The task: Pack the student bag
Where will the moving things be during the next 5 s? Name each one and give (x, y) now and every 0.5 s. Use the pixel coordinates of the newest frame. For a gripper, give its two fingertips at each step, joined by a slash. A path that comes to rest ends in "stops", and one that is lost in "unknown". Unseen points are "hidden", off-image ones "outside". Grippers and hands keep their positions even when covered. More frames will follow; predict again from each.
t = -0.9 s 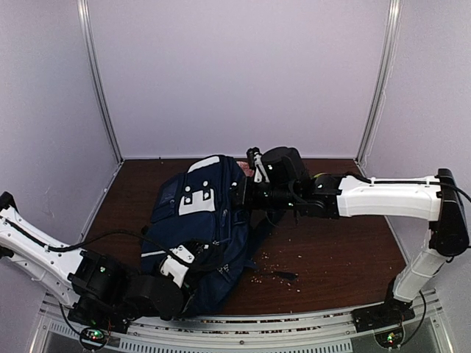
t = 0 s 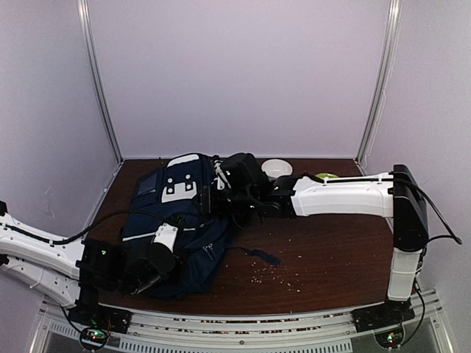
navy blue backpack: (179, 224) (179, 224) (184, 226) (185, 227) (187, 223) (188, 221) (184, 217) stops
left gripper: (181, 268)/(175, 277) (182, 262)/(176, 271) (182, 271)/(175, 282) (196, 273)/(189, 282) (201, 265)/(194, 274) (204, 258)/(196, 267) (193, 246)/(187, 255) (188, 239)/(182, 248) (193, 244)/(185, 253) (142, 190)/(136, 208) (121, 176)/(119, 185)
right gripper: (194, 197)/(195, 207) (229, 188)/(233, 197) (239, 240)/(245, 248) (253, 245)/(258, 254) (262, 246)/(267, 254) (266, 247)/(271, 255) (265, 245)/(270, 252) (265, 242)/(269, 250) (268, 242)/(272, 249) (285, 188)/(286, 197) (355, 158)/(353, 180)

